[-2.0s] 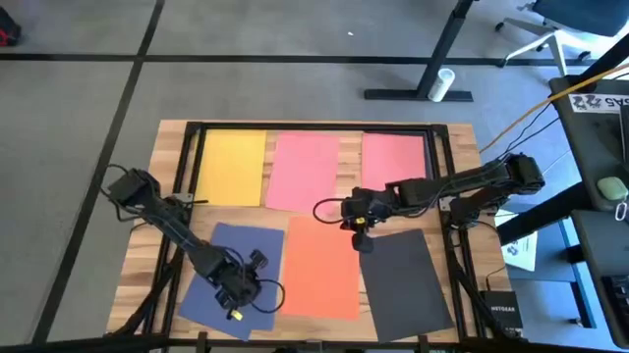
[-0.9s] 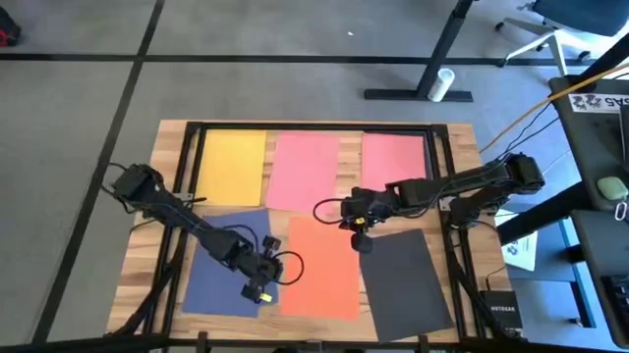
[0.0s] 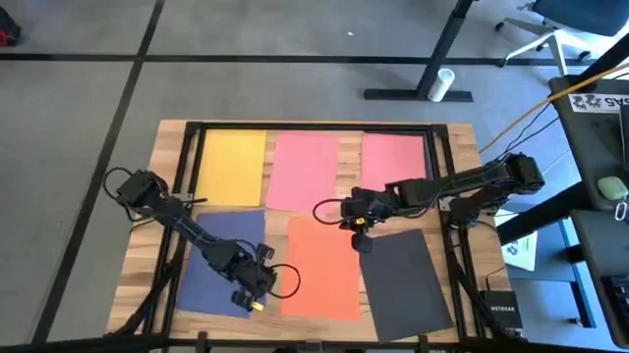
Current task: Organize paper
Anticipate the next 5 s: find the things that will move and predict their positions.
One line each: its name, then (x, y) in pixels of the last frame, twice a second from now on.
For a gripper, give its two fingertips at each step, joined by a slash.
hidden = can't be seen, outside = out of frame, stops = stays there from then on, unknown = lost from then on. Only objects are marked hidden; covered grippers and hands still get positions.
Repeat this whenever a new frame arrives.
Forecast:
blue paper sheet: (222, 263) (222, 263) (222, 263) (227, 265) (232, 267) (235, 268) (231, 272) stops
pink paper sheet: (394, 171) (394, 171) (394, 171) (394, 171) (394, 171) (394, 171) (394, 171) (394, 171) (394, 171) (388, 174) (366, 183)
left gripper: (234, 301)/(238, 298) (233, 305)/(237, 302) (231, 309)/(235, 306) (232, 308)/(236, 305) (232, 307)/(236, 304) (242, 298)/(246, 295) (239, 303)/(243, 300) (291, 249)/(290, 245) (296, 241)/(295, 238) (299, 235)/(299, 232) (294, 235)/(294, 232)
right gripper: (358, 212)/(354, 191) (358, 212)/(354, 191) (358, 212)/(354, 191) (358, 211)/(354, 190) (358, 210)/(355, 190) (364, 201)/(357, 186) (383, 191)/(372, 187) (390, 192)/(378, 188) (387, 188)/(377, 185) (381, 185)/(372, 182) (363, 182)/(356, 180)

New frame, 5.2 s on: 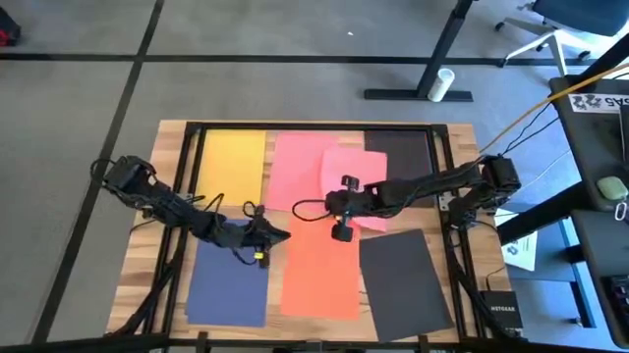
pink paper sheet: (354, 188) (343, 184) (331, 185) (321, 184) (315, 181) (311, 179) (307, 177) stops
right gripper: (354, 180)/(347, 178) (332, 172)/(327, 169) (313, 179)/(309, 175) (292, 190)/(290, 187) (282, 197)/(280, 194) (281, 199)/(278, 196) (280, 200)/(277, 197) (277, 199)/(275, 195) (275, 197)/(272, 190) (278, 198)/(275, 190) (289, 204)/(286, 196)

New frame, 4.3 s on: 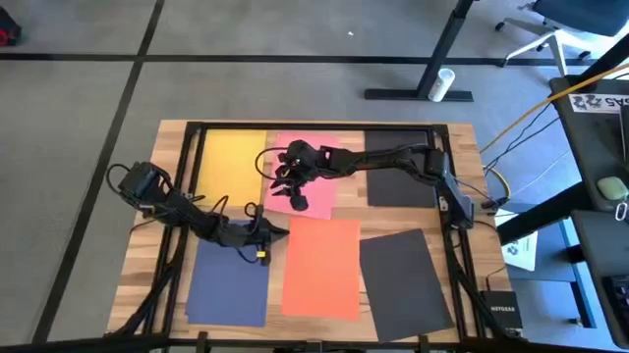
right gripper: (273, 195)/(270, 187) (285, 201)/(282, 194) (296, 208)/(293, 200) (306, 213)/(302, 205) (308, 212)/(304, 204) (310, 212)/(306, 204) (338, 223)/(333, 216) (366, 233)/(361, 227) (372, 230)/(370, 223) (385, 219)/(382, 212) (402, 203)/(397, 197)

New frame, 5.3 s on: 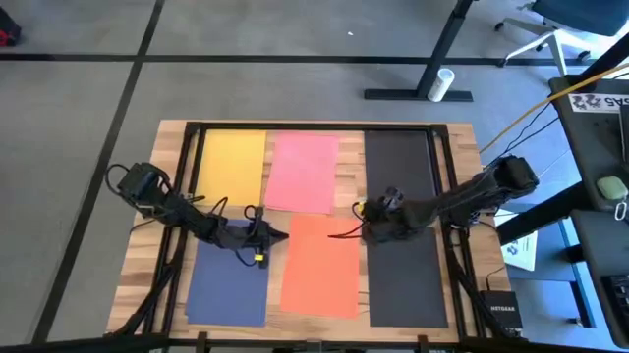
black paper sheet: (399, 168) (399, 168) (397, 171) (395, 175) (397, 194) (401, 217) (404, 240) (403, 248) (401, 254) (400, 257) (402, 262)
right gripper: (398, 193)/(390, 190) (392, 196)/(383, 192) (389, 191)/(382, 188) (388, 185)/(382, 183) (390, 200)/(385, 197) (393, 218)/(389, 216) (395, 237)/(392, 235) (388, 227)/(384, 224) (377, 209)/(372, 206) (378, 201)/(373, 199) (386, 207)/(380, 205)

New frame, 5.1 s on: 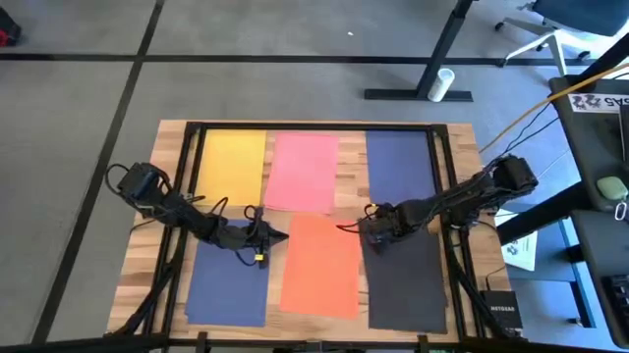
black paper sheet: (405, 280) (404, 278) (404, 278) (404, 279) (406, 281) (405, 280) (404, 279) (404, 279) (407, 269) stops
right gripper: (387, 209)/(381, 207) (387, 207)/(381, 205) (381, 209)/(376, 207) (377, 212)/(372, 209) (381, 219)/(376, 216) (377, 218)/(372, 215) (377, 247)/(372, 243) (378, 276)/(374, 272) (381, 273)/(376, 269) (388, 250)/(382, 247) (407, 213)/(401, 210)

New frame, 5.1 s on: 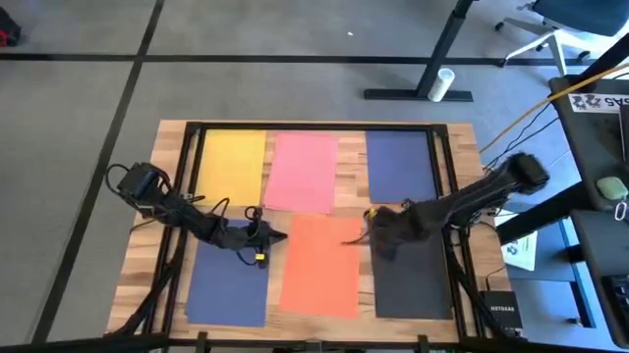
black paper sheet: (408, 267) (408, 267) (408, 267) (408, 267) (408, 268) (409, 273) (411, 283) stops
black paper sheet: (408, 264) (408, 264) (408, 264) (408, 264) (408, 267) (409, 272) (411, 282) stops
right gripper: (411, 205)/(405, 202) (412, 199)/(406, 195) (414, 197)/(408, 193) (414, 197)/(408, 193) (414, 200)/(408, 196) (416, 206)/(410, 202) (413, 209)/(407, 206) (405, 198)/(399, 194) (398, 186)/(390, 183) (395, 182)/(387, 179) (393, 181)/(385, 178)

